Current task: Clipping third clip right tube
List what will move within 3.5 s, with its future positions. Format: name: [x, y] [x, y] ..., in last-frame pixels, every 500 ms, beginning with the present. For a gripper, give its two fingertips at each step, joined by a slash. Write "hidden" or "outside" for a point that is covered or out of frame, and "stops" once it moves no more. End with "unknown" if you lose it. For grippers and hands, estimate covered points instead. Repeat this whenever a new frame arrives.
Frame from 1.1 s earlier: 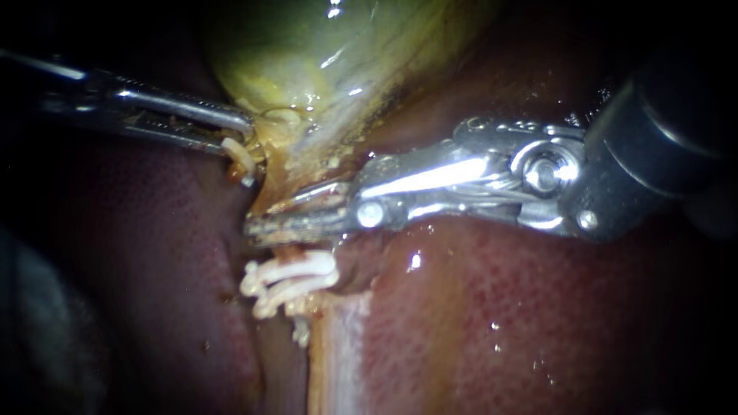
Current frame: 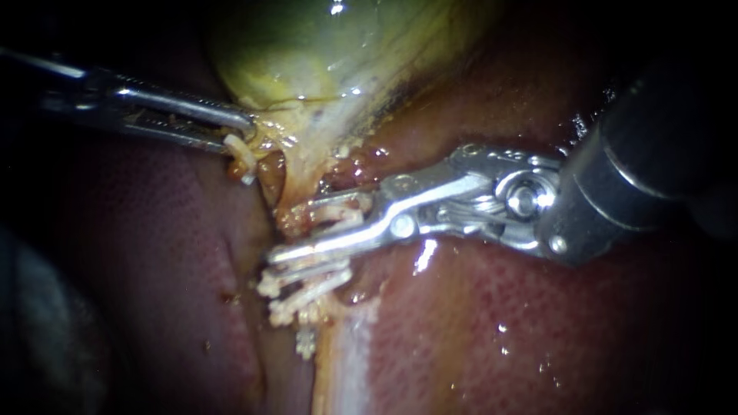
white surgical clip: [325, 226] [334, 214] [328, 203] [313, 198] [293, 196] [295, 157] [294, 142] [288, 139]
tan tubular duct: [317, 288] [316, 283] [322, 280] [322, 280] [317, 281] [320, 262] [317, 254] [316, 254]
right gripper: [268, 258]/[283, 212] [281, 246]/[292, 200] [277, 231]/[290, 190] [259, 224]/[274, 186] [234, 220]/[250, 184] [231, 179]/[249, 145] [231, 165]/[248, 129] [227, 149]/[237, 133]

